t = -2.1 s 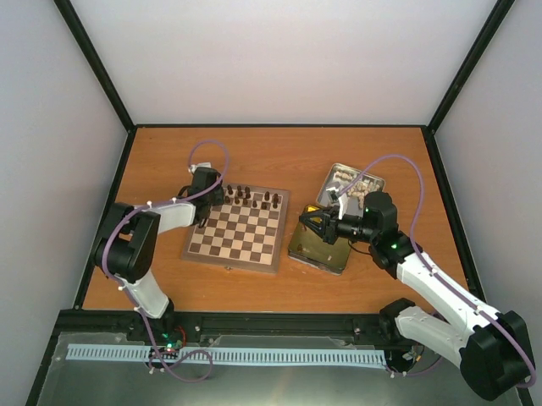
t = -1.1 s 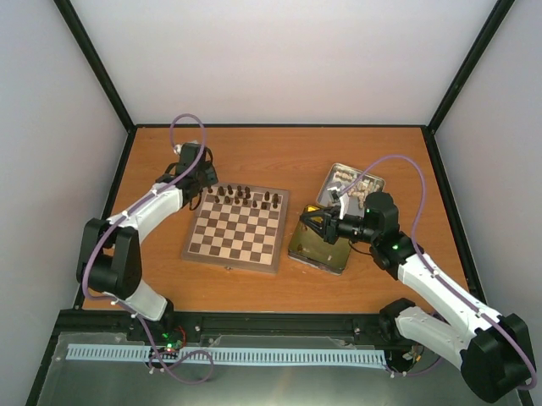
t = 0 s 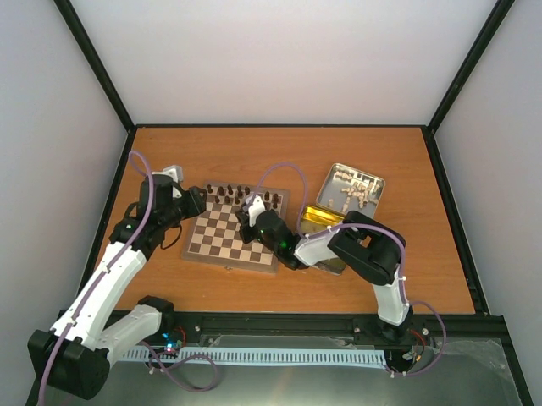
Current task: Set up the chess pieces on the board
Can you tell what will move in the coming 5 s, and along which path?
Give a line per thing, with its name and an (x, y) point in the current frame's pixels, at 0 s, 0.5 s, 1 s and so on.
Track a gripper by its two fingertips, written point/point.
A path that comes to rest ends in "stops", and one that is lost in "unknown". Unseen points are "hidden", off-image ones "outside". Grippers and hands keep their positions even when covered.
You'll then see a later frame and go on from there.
dark chess bishop: hidden hidden (245, 226) (245, 226) (245, 226) hidden hidden (259, 193) stops
left gripper: (202, 194)/(207, 199) (204, 194)/(209, 199) (219, 200)/(222, 206) (245, 219)/(246, 226) (245, 216)/(247, 220) (245, 198)/(248, 201) (252, 194)/(256, 195) (256, 192)/(261, 193) (255, 193)/(261, 194) (254, 192)/(261, 194) (250, 187)/(259, 189)
right gripper: (238, 212)/(236, 216) (238, 217)/(235, 221) (248, 201)/(245, 204) (288, 210)/(285, 215) (304, 212)/(301, 218) (310, 212)/(307, 219) (315, 213)/(311, 220) (318, 214)/(314, 221) stops

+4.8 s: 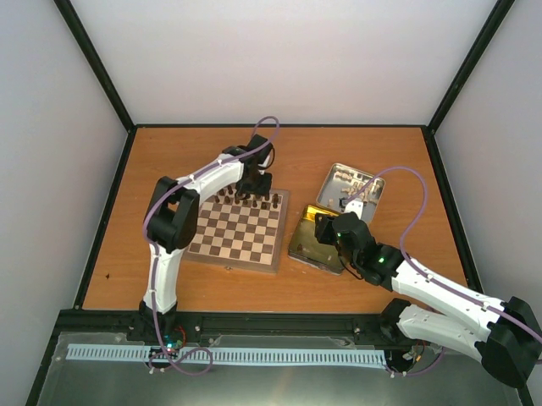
left gripper: (252, 192)/(263, 194) (244, 177)/(252, 179) (210, 165)/(219, 167) (192, 164)/(202, 165) (191, 160)/(201, 162) (191, 164)/(200, 166) (188, 176)/(198, 179) (165, 186)/(178, 186) (148, 191)/(164, 183) (151, 195)/(167, 187) (153, 199)/(171, 191)
right gripper: (318, 214)/(315, 221) (320, 216)/(317, 224) (317, 236)/(313, 244) (309, 244)/(305, 251) (301, 238)/(296, 243) (297, 222)/(294, 226) (277, 200)/(275, 203) (229, 193)/(226, 196) (209, 200)/(205, 203) stops

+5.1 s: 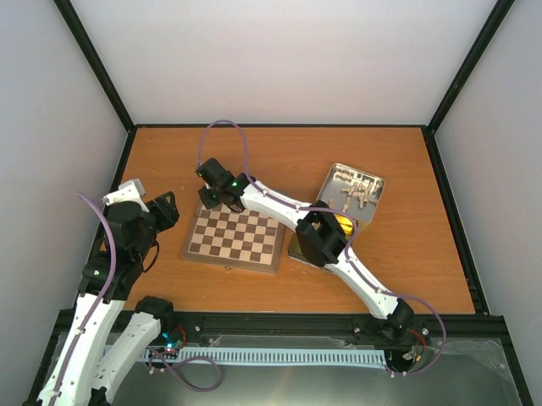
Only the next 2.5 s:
left gripper: (154, 200)/(172, 192) (152, 201)/(171, 193) (148, 201)/(172, 194) (150, 197)/(182, 195) (141, 194)/(177, 195) (115, 188)/(155, 191)
right gripper: (212, 200)/(207, 202) (212, 198)/(205, 202) (216, 194)/(207, 197) (303, 199)/(295, 197) (399, 205)/(368, 202) (457, 206)/(416, 203)

